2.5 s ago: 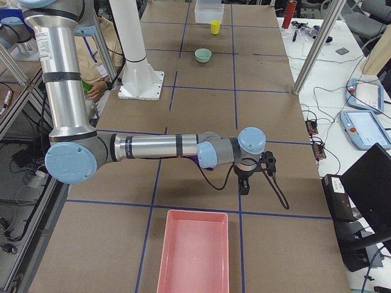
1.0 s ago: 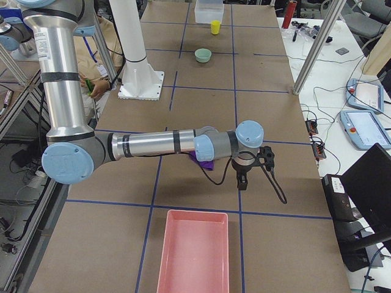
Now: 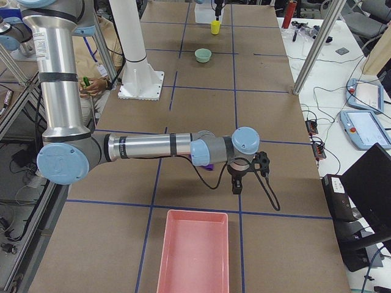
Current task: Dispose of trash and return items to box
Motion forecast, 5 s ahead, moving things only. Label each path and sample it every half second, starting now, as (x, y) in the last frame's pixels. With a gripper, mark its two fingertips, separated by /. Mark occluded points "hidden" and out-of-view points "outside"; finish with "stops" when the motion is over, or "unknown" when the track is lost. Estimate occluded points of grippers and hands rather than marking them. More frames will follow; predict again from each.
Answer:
yellow cup: (215, 27) (215, 27) (215, 27) (217, 23) (218, 19) (216, 10) (214, 1) (212, 7) (210, 13) stops
left gripper: (218, 21)/(218, 19) (216, 23)/(216, 21) (215, 25)/(215, 23) (217, 21)/(217, 19) (219, 18)/(219, 16) outside outside outside (212, 10)/(212, 9) (214, 11)/(214, 9) (217, 11)/(217, 9)
right gripper: (236, 194)/(236, 189) (236, 195)/(236, 190) (236, 196)/(236, 191) (237, 191)/(237, 187) (237, 187)/(237, 183) (230, 179)/(230, 175) (223, 172)/(223, 167) (212, 170)/(212, 165) (201, 168)/(202, 163) (202, 159)/(203, 156) (203, 151)/(204, 148)

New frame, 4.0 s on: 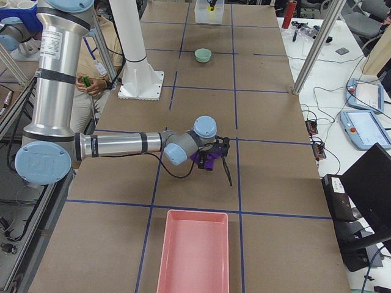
purple cloth: (203, 157) (204, 156) (205, 154) (207, 155) (210, 156) (213, 157) (215, 167) (216, 185) (216, 202) (208, 225) (197, 248)
mint green bowl: (203, 56) (203, 56) (203, 56) (203, 56) (203, 56) (203, 56) (203, 55) (203, 55) (202, 54) (209, 39) (217, 20)
left gripper: (211, 10)/(211, 9) (214, 11)/(214, 9) (217, 11)/(217, 9) (216, 18)/(216, 16) (211, 31)/(211, 29) (207, 45)/(207, 42) (204, 51)/(204, 49) (203, 52)/(203, 50) (202, 52)/(202, 50) (210, 37)/(210, 35) (219, 17)/(219, 16)
right gripper: (201, 168)/(202, 164) (202, 160)/(203, 156) (203, 151)/(204, 149) (203, 147)/(205, 145) (205, 147)/(207, 145) (206, 147)/(208, 145) (205, 157)/(208, 154) (202, 175)/(206, 172) (200, 194)/(203, 191) (198, 216)/(201, 213) (197, 240)/(198, 237)

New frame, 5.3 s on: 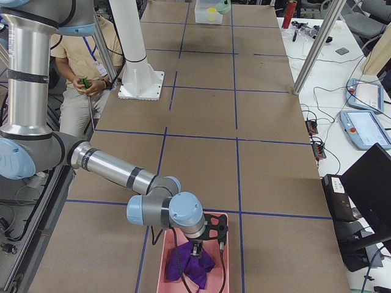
mint green bowl: (223, 7) (218, 5) (213, 2) (210, 2) (211, 5) stops
right gripper: (195, 256)/(196, 253) (206, 221)/(207, 218) (216, 186)/(217, 183) (221, 168)/(222, 165) (221, 166)/(223, 163) (222, 164)/(223, 161) (221, 164)/(223, 160) (221, 163)/(222, 160) (221, 163)/(222, 160) (222, 165)/(223, 161) (225, 170)/(226, 166)

